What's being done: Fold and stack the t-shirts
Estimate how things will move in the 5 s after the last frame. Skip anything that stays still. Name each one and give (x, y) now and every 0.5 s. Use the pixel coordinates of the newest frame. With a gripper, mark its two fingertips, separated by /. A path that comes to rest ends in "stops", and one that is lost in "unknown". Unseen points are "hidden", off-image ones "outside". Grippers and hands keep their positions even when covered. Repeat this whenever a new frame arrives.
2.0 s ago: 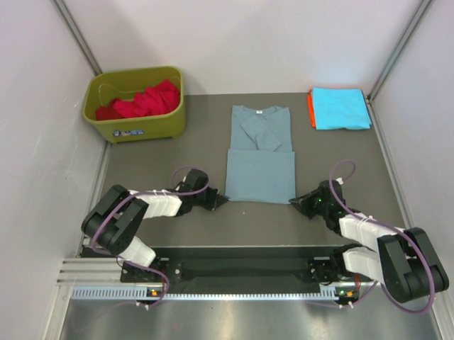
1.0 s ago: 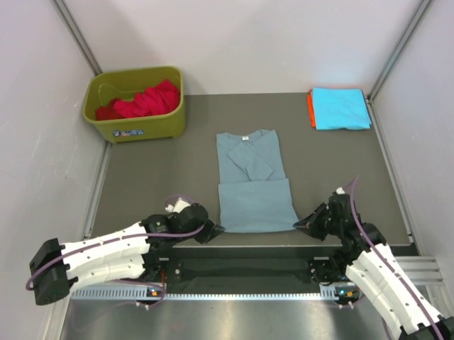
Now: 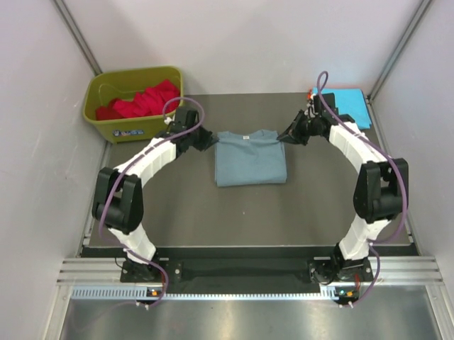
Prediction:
robot's left gripper: (217, 140)/(217, 140) (218, 132)/(218, 132) (219, 133)/(219, 133) (217, 133)/(217, 133) (214, 138)/(217, 133) (214, 123)/(219, 119) (219, 124)/(223, 121) (229, 139)/(233, 137) (234, 143)/(237, 141) (219, 141)/(223, 139) (211, 137)/(221, 135)
robot's right gripper: (279, 139)/(279, 139) (277, 132)/(277, 132) (277, 133)/(277, 133) (277, 135)/(277, 135) (281, 124)/(287, 130) (270, 130)/(275, 134) (248, 136)/(250, 138) (244, 125)/(245, 127) (266, 109)/(269, 113) (259, 134)/(261, 137) (268, 123)/(276, 128)

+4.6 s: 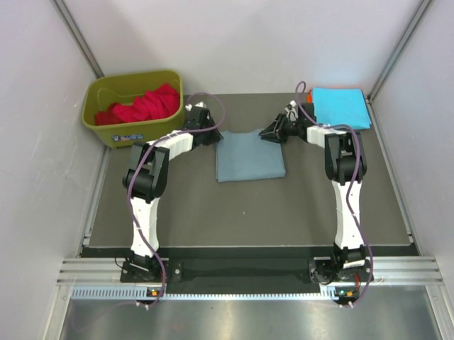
grey-blue t-shirt: (250, 156) (250, 156) (250, 156) (250, 156) (250, 156) (249, 154) (246, 150) (246, 147) (247, 145) (250, 144) (252, 143)
robot's left gripper: (218, 140)/(222, 138) (211, 136)/(221, 134) (216, 136)/(224, 135) (217, 134)/(224, 133) (220, 134)/(220, 134) (216, 127)/(216, 127) (212, 126)/(212, 126) (214, 126)/(214, 126) (217, 122)/(217, 122) (221, 116)/(223, 116) (218, 116)/(222, 115)
robot's right gripper: (259, 134)/(261, 137) (270, 125)/(278, 129) (275, 131)/(282, 134) (275, 132)/(279, 134) (275, 132)/(275, 132) (276, 124)/(276, 124) (270, 119)/(270, 119) (273, 123)/(273, 123) (277, 120)/(277, 120) (283, 123)/(283, 123) (295, 120)/(300, 123)

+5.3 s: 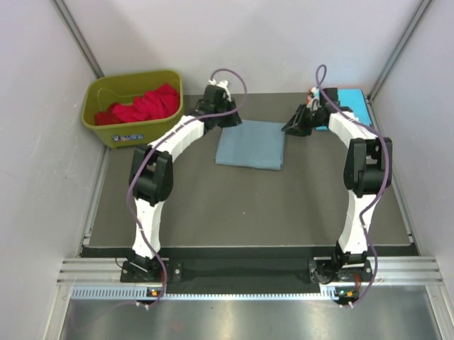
robot's left gripper: (237, 123)/(241, 123) (230, 152)/(233, 151) (236, 153)/(240, 152) (246, 162)/(249, 161) (237, 162)/(241, 161) (242, 185)/(251, 177) (262, 185)/(268, 173) (266, 177)/(270, 165) (270, 170)/(271, 167) (269, 167)/(269, 167) (269, 166)/(269, 166)
robot's right gripper: (281, 131)/(285, 133) (271, 165)/(273, 166) (279, 146)/(282, 149) (271, 137)/(273, 140) (290, 123)/(294, 128) (296, 154)/(307, 161) (302, 179)/(316, 186) (307, 177)/(323, 184) (298, 164)/(314, 172) (283, 152)/(294, 164) (274, 151)/(283, 162)

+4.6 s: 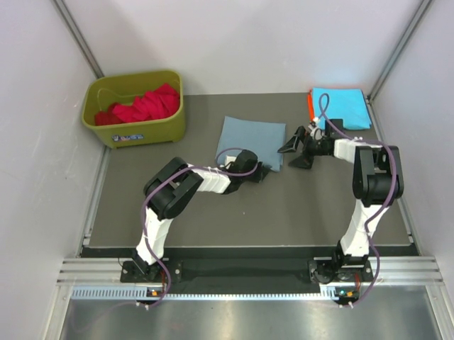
grey-blue t-shirt: (252, 144) (252, 142) (252, 139) (252, 138) (253, 139) (266, 145) (298, 141) (325, 131) (335, 110) (335, 103) (336, 103)
robot's left gripper: (269, 167)/(269, 167) (270, 163)/(270, 162) (269, 155)/(269, 155) (268, 155)/(268, 155) (267, 158)/(268, 157) (253, 189)/(259, 186) (228, 188)/(235, 188) (216, 188)/(222, 190) (207, 185)/(213, 185) (208, 190)/(214, 190) (209, 190)/(214, 190)
robot's right gripper: (278, 152)/(288, 164) (273, 151)/(283, 162) (271, 144)/(278, 155) (271, 134)/(277, 142) (274, 135)/(275, 135) (287, 132)/(288, 132) (314, 123)/(314, 123) (344, 106)/(344, 106) (348, 81)/(349, 81) (347, 77)/(348, 77) (351, 77)/(352, 77)

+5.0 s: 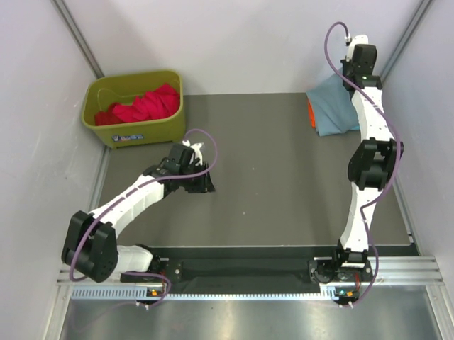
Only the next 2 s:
grey-blue t-shirt: (336, 103) (339, 107) (340, 110) (344, 110) (349, 110)
robot's left gripper: (209, 190)/(215, 190) (214, 187)/(219, 187) (218, 184)/(224, 183) (228, 182)/(235, 181) (214, 206)/(224, 203)
robot's right gripper: (352, 77)/(353, 77) (361, 82)/(362, 82) (360, 88)/(365, 88) (369, 87)/(393, 89) (290, 108)/(315, 109)

